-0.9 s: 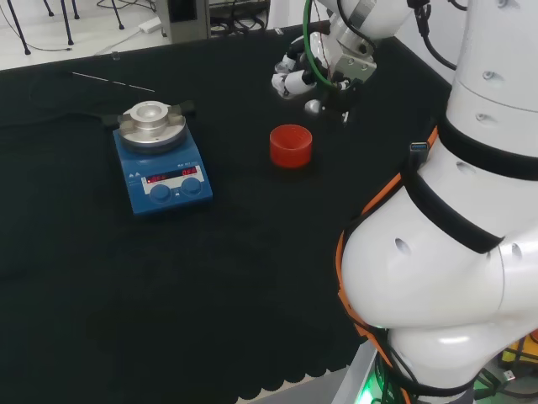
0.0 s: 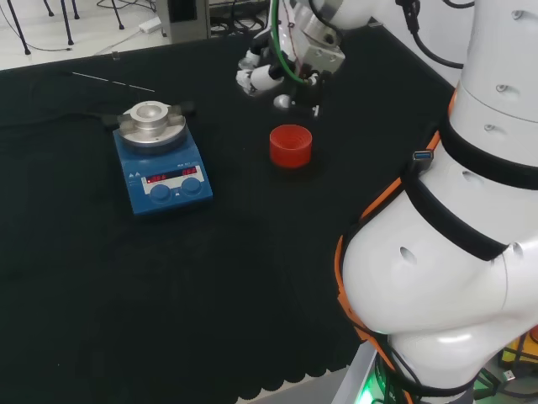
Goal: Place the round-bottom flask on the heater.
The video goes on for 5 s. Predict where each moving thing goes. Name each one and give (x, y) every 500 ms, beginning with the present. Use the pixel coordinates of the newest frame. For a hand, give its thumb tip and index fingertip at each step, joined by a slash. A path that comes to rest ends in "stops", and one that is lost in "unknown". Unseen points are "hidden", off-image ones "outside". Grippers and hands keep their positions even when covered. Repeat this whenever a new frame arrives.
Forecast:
round-bottom glass flask: (250, 82) (209, 72) (180, 70) (161, 72) (153, 78) (150, 84) (152, 89) (149, 95) (147, 98) (146, 101) (145, 103)
five-fingered robot hand: (242, 79)/(245, 65) (201, 69)/(204, 54) (172, 66)/(175, 52) (154, 69)/(156, 54) (145, 75)/(148, 61) (143, 81)/(145, 67) (145, 85)/(147, 72) (142, 91)/(145, 77) (140, 95)/(143, 81) (139, 98)/(141, 83) (137, 101)/(140, 87)

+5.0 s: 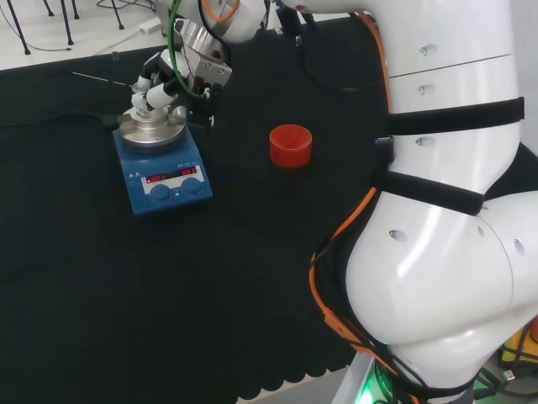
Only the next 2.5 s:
five-fingered robot hand: (137, 101)/(140, 87) (139, 104)/(141, 89) (141, 101)/(143, 77) (143, 98)/(145, 66) (144, 90)/(150, 56) (154, 83)/(159, 47)

